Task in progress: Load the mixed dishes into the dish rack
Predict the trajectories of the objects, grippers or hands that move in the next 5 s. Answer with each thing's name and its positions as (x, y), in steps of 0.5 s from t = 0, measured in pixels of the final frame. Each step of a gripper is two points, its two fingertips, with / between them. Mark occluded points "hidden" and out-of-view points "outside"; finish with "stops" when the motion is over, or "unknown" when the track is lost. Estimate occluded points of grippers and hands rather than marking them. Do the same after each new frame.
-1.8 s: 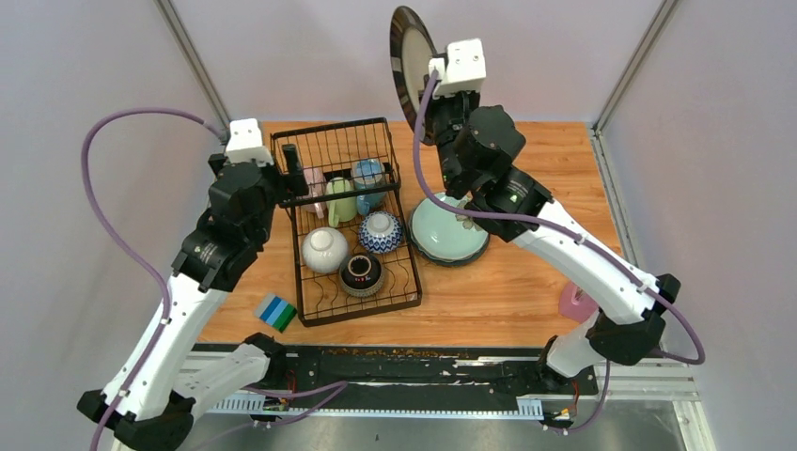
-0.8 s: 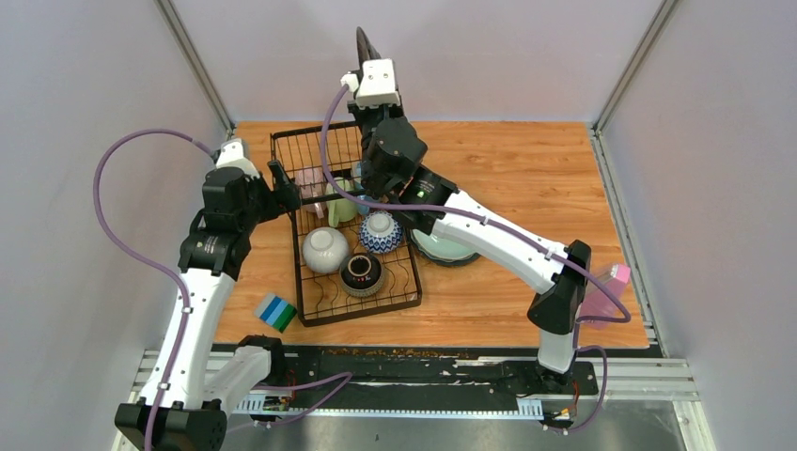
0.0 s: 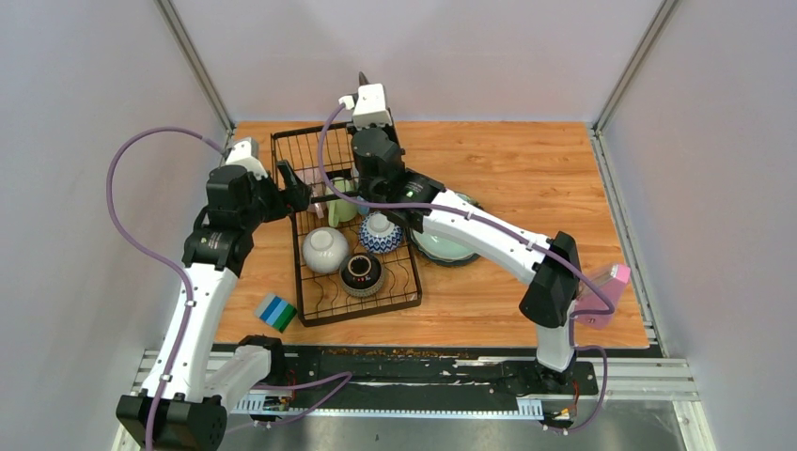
robot's right gripper: (384, 120)/(390, 119) (383, 125)/(389, 124) (383, 125)/(389, 124) (381, 124)/(387, 123) (384, 123)/(391, 123) (383, 123)/(390, 122) (381, 122)/(389, 120) (371, 123)/(383, 121) (371, 123)/(383, 121) (360, 128)/(377, 124) (358, 130)/(376, 125)

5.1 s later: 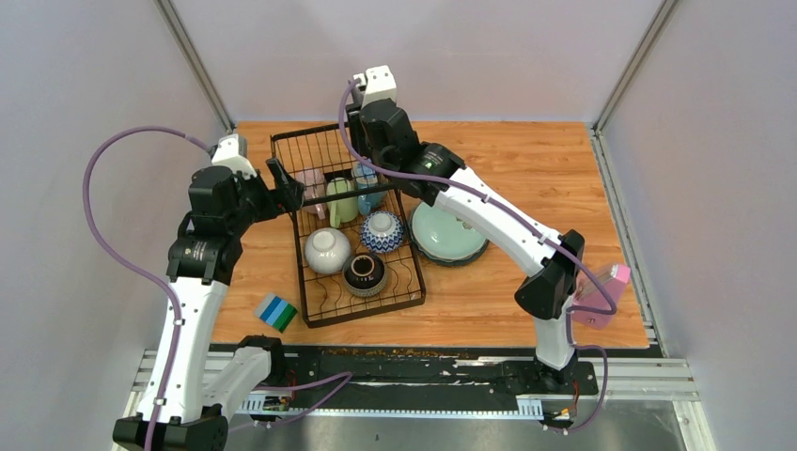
robot's left gripper: (267, 194)/(302, 186) (268, 194)/(303, 186) (271, 195)/(305, 186) (274, 179)/(309, 177) (340, 196)/(372, 214) (393, 233)/(425, 255) (409, 240)/(440, 262) (421, 236)/(452, 257) (434, 214)/(466, 232) (427, 200)/(458, 216) (419, 204)/(448, 220)
robot's right gripper: (359, 129)/(377, 125) (364, 134)/(389, 129) (365, 126)/(391, 122) (368, 131)/(399, 125) (444, 151)/(474, 150) (493, 214)/(513, 226) (490, 229)/(499, 238) (483, 231)/(490, 239) (485, 227)/(490, 234) stops

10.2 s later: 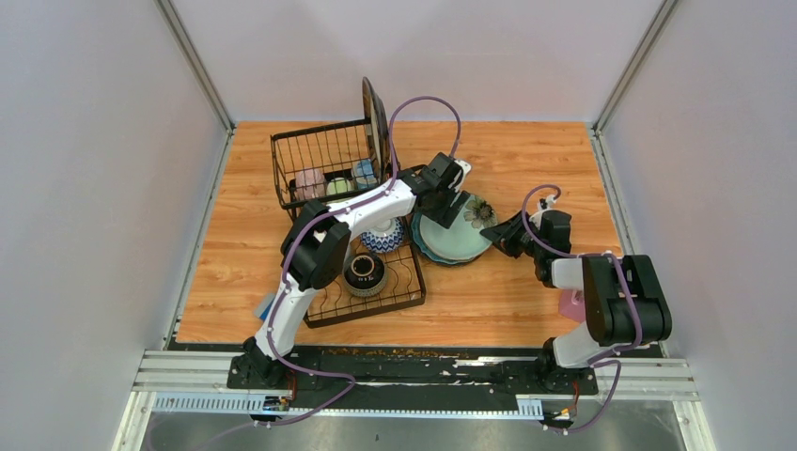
light green flower plate: (458, 225) (458, 225) (463, 229) (471, 233) (476, 236) (479, 239) (482, 242) (484, 242) (486, 237) (496, 233) (507, 227)
robot's left gripper: (430, 212)/(452, 226) (429, 213)/(451, 227) (433, 214)/(453, 228) (441, 219)/(461, 233) (446, 221)/(464, 234) (450, 224)/(468, 238) (454, 226)/(472, 241) (455, 231)/(474, 245) (458, 227)/(479, 242) (466, 213)/(489, 231) (471, 208)/(493, 232)
robot's right gripper: (480, 229)/(482, 232) (479, 228)/(482, 231) (484, 234)/(485, 236) (492, 237)/(495, 240) (487, 235)/(491, 241) (490, 237)/(496, 245) (494, 240)/(502, 250) (500, 243)/(505, 249) (501, 237)/(505, 240) (506, 236)/(510, 239) (525, 224)/(529, 227)

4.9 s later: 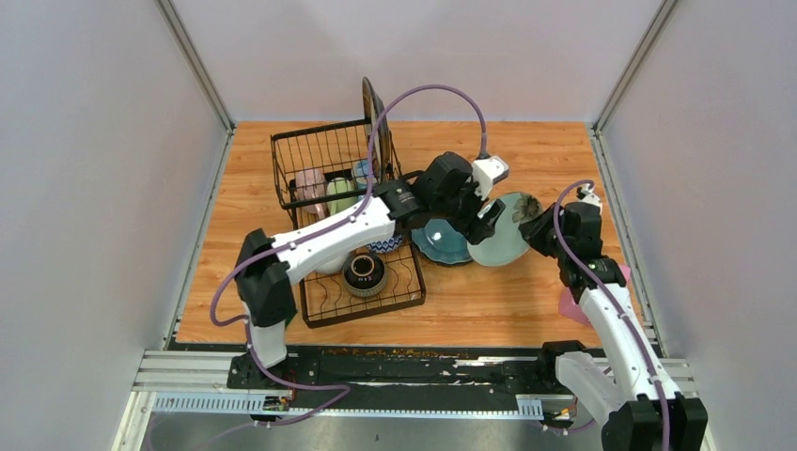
light green flower plate: (504, 229) (529, 210) (515, 197) (439, 240) (398, 220) (329, 140) (332, 111) (336, 112) (337, 125) hidden hidden
robot's left gripper: (472, 209)/(493, 233) (446, 217)/(467, 249) (358, 205)/(394, 226) (286, 205)/(329, 207) (253, 216)/(294, 207) (267, 222)/(307, 215) (263, 223)/(303, 215) (267, 225)/(307, 218) (269, 225)/(308, 219) (270, 225)/(309, 219) (248, 227)/(288, 217)
robot's right gripper: (522, 227)/(526, 230) (547, 209)/(551, 212) (535, 191)/(540, 192) (454, 224)/(459, 221) (404, 202)/(411, 197) (342, 135)/(350, 131) (332, 104)/(339, 102) (354, 100)/(361, 98) (348, 117)/(354, 115) (348, 122)/(354, 121) (348, 123)/(354, 122)

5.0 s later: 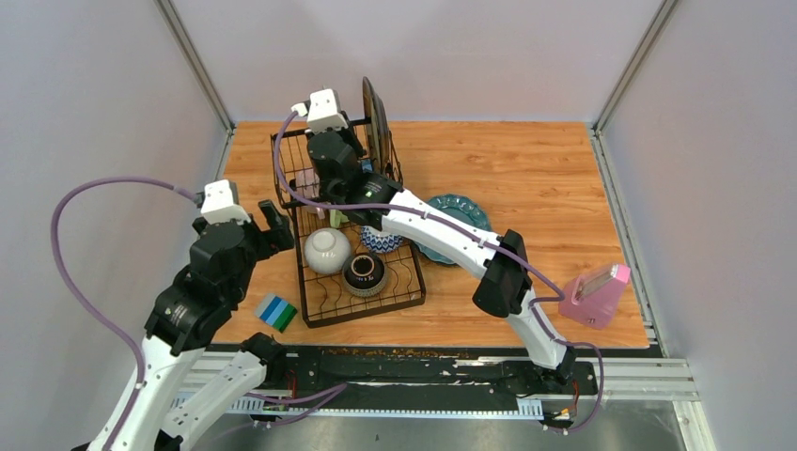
robot's left gripper: (246, 227)/(286, 216) (239, 226)/(280, 214) (240, 225)/(281, 214) (243, 225)/(284, 214) (247, 225)/(288, 215) (250, 225)/(290, 215) (260, 217)/(300, 212) (304, 188)/(337, 201) (426, 206)/(459, 241) (461, 212)/(490, 241) (447, 206)/(476, 224)
robot's right gripper: (348, 123)/(355, 122) (349, 124)/(355, 122) (347, 123)/(359, 121) (346, 120)/(359, 118) (346, 118)/(357, 116) (345, 119)/(356, 117) (341, 116)/(360, 111) (399, 125)/(422, 120) (490, 153)/(510, 157) (505, 222)/(518, 231) (489, 244)/(497, 252)

